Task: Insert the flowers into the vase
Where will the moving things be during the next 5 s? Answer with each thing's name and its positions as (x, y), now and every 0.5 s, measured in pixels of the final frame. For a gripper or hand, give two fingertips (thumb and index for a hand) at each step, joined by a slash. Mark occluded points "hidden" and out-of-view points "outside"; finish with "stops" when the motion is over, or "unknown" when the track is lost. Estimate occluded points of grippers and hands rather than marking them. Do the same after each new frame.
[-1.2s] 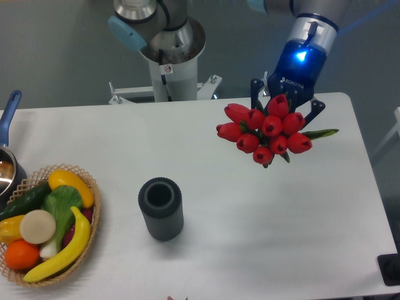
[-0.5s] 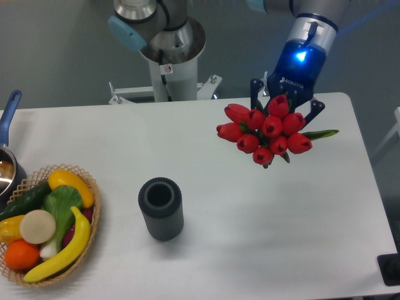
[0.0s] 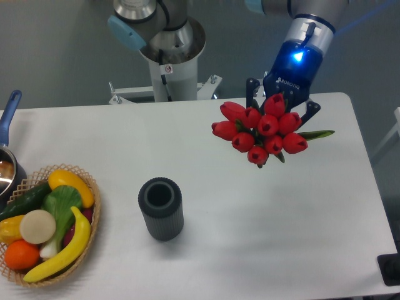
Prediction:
red tulip bouquet: (264, 131) (231, 126) (197, 122) (161, 119) (140, 126) (139, 135) (146, 145) (155, 160) (159, 171) (160, 179) (161, 183)
gripper: (271, 147)/(251, 138) (261, 149)/(241, 138) (206, 152)/(188, 138) (166, 145)/(151, 128) (139, 157)/(125, 138) (142, 167)/(129, 148) (147, 170)/(134, 152) (155, 184)/(142, 166) (159, 193)/(147, 176) (160, 198)/(149, 181) (161, 201)/(149, 185)

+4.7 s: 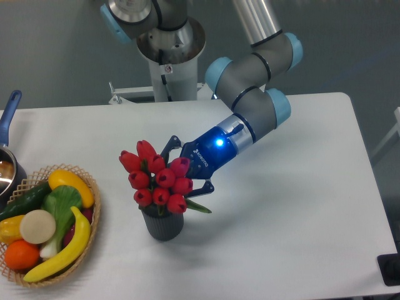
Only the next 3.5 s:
red tulip bouquet: (160, 182) (162, 184) (163, 185) (166, 188) (158, 189) (157, 184) (149, 191) (151, 189)
human hand: outside outside outside outside outside (171, 286)/(174, 277) (159, 293)/(166, 282) (159, 293)/(166, 282)
gripper: (161, 199)/(149, 183) (161, 202)/(149, 185) (168, 205)/(148, 178) (174, 207)/(150, 175) (175, 206)/(149, 173) (177, 197)/(150, 166) (199, 184)/(169, 158) (222, 161)/(191, 142)

